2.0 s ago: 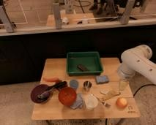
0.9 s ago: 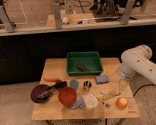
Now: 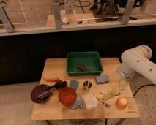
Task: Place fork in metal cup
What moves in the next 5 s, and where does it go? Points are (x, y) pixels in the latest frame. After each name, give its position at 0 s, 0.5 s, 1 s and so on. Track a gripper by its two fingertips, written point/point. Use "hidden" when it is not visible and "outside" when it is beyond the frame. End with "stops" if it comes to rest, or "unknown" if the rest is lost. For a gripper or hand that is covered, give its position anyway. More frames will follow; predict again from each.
robot's right gripper: (120, 90)/(116, 73) (120, 90)/(116, 73) (117, 95)/(111, 77) (109, 106)/(103, 87) (109, 107)/(103, 88) (105, 105)/(101, 87) (101, 106)/(98, 89) (99, 108)/(96, 91) (99, 108)/(96, 95) (98, 103)/(97, 99) (97, 101)/(97, 100)

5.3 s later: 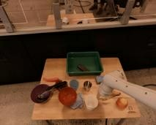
metal fork: (102, 99) (103, 91) (102, 85) (96, 83) (91, 81) (88, 81) (85, 81) (83, 81) (82, 81) stops
robot's right gripper: (97, 99)/(97, 98) (102, 90)/(102, 89) (100, 85)/(100, 84) (93, 82)/(93, 81) (90, 80)/(90, 79) (90, 80)/(90, 79) (85, 80)/(84, 79) (83, 79)/(83, 78) (81, 79)/(81, 78) stops

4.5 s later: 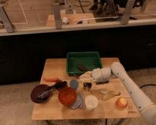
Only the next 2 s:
robot's right gripper: (80, 79)/(80, 78) (80, 79)/(80, 78) (81, 80)/(81, 79) (82, 80)/(82, 80) (83, 84)/(82, 77)

